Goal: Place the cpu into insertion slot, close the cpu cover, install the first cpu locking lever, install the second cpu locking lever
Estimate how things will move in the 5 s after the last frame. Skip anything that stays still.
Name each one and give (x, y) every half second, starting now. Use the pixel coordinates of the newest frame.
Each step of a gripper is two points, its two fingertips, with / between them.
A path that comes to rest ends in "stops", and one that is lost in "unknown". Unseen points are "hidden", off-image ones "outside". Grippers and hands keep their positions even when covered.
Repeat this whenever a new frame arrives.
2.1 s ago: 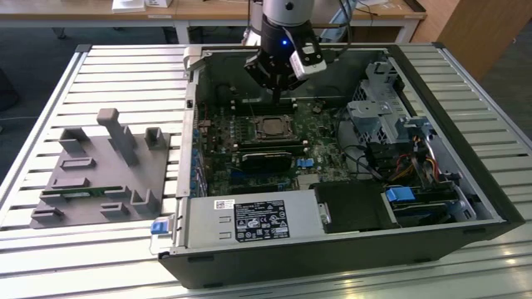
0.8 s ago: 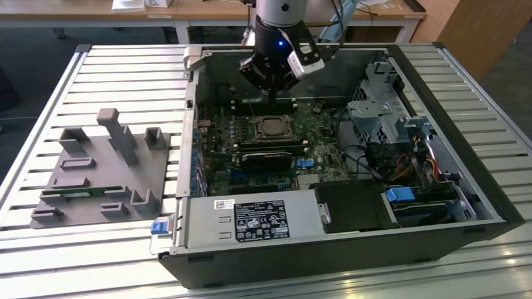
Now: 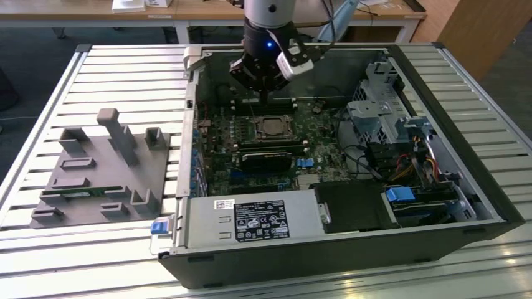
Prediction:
gripper: (263, 108)/(262, 108) (257, 109)/(256, 109) (253, 110)/(252, 110) (250, 111)/(250, 111) (248, 110)/(247, 110) (245, 109)/(244, 109) (244, 108)/(243, 108) (243, 106)/(242, 106) (243, 104)/(242, 104) (245, 104)/(244, 104) (250, 104)/(249, 104)

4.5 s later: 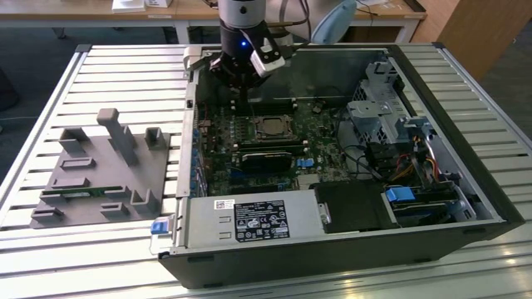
metal cpu locking lever: (252, 110) (253, 109) (258, 109) (265, 109) stops
gripper: (245, 104)/(244, 104) (250, 104)/(249, 104) (257, 103)/(256, 103) (264, 104)/(264, 104) (264, 103)/(263, 103) (265, 105)/(264, 105) (267, 106)/(267, 106) (268, 107)/(268, 107) stops

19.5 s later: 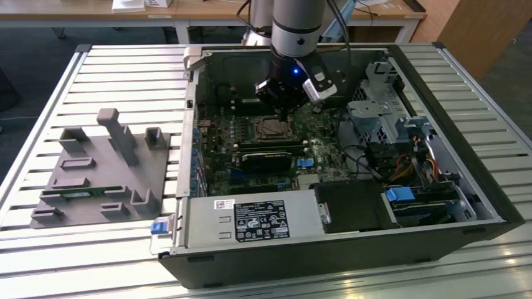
gripper: (283, 122)/(282, 122) (283, 125)/(282, 125) (283, 124)/(282, 124) (284, 126)/(283, 126) (284, 129)/(284, 129) (285, 132)/(284, 132) (284, 134)/(283, 135) (277, 135)/(277, 135) (274, 136)/(273, 136) stops

